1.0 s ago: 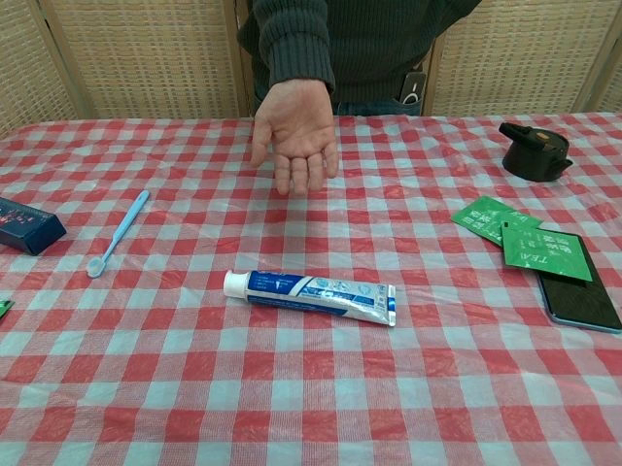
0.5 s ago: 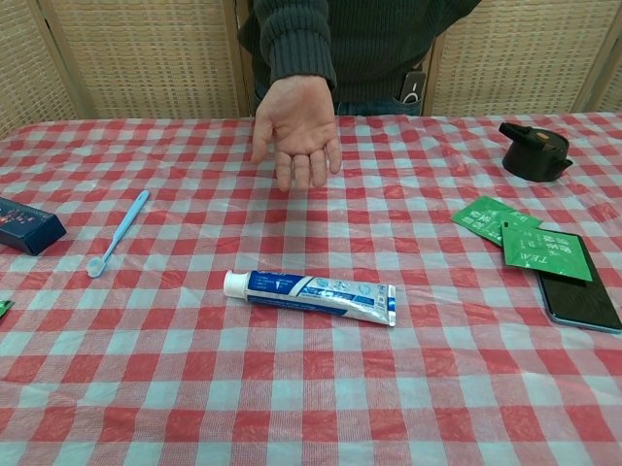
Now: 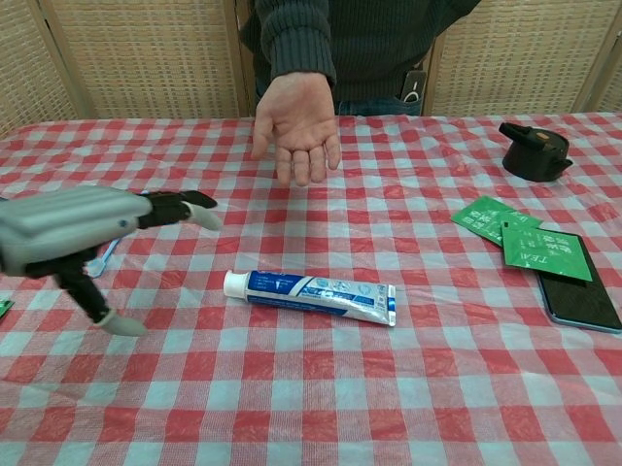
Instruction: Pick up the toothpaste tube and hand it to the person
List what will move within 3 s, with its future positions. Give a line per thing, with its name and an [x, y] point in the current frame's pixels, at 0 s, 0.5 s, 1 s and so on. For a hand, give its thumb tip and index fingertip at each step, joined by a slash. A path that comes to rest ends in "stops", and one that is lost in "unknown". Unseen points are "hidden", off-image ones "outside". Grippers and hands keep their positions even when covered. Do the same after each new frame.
blue and white toothpaste tube: [311, 296] [311, 296] [312, 296] [302, 264] [268, 164] [269, 141] [267, 147]
five-fingered robot hand (left): [145, 331]/[220, 227] [259, 301]/[298, 250] [288, 310]/[315, 273] [288, 275]/[302, 245] [256, 179]/[268, 144] [260, 150]/[270, 110] [267, 99]/[287, 28]
human hand (right): [256, 157]/[284, 185] [257, 157]/[286, 184] [258, 160]/[286, 187] [256, 160]/[283, 188] [249, 156]/[274, 185] [244, 145]/[265, 174] [241, 141]/[261, 173]

